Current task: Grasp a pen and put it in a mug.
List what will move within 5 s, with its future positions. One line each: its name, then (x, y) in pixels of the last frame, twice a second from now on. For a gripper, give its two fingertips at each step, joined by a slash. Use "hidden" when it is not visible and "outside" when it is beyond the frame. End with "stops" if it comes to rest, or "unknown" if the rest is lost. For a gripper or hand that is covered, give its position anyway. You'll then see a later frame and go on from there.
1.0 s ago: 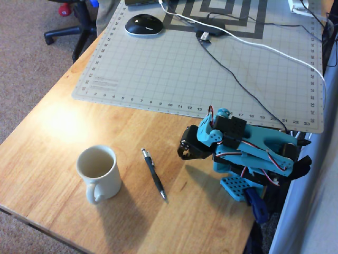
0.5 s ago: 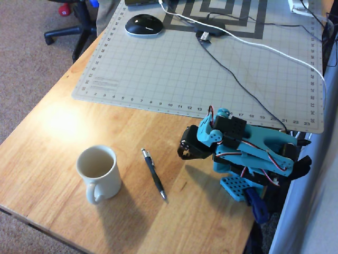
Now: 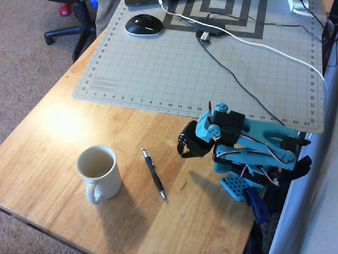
black and silver pen: (155, 175) (155, 175) (155, 175) (155, 175) (155, 175) (155, 175) (155, 175) (156, 175) (157, 175) (150, 165) (134, 144)
gripper: (181, 155)/(181, 155) (161, 151)/(159, 143) (139, 168)/(134, 156) (139, 165)/(127, 164) (145, 158)/(129, 159) (160, 162)/(145, 165) (162, 164)/(148, 167) (161, 166)/(156, 167) (161, 166)/(157, 167) (150, 157)/(146, 157) (138, 140)/(135, 142)

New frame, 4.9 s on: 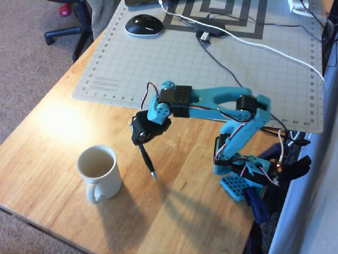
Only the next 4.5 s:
black and silver pen: (144, 151) (108, 124) (86, 117) (90, 147) (93, 168) stops
gripper: (141, 144)/(137, 145) (107, 120)/(106, 123) (79, 104)/(78, 108) (83, 147)/(82, 151) (82, 144)/(79, 153) (100, 128)/(94, 123) (130, 124)/(128, 120) (166, 145)/(164, 143) (177, 155)/(175, 154) (180, 156)/(178, 155)

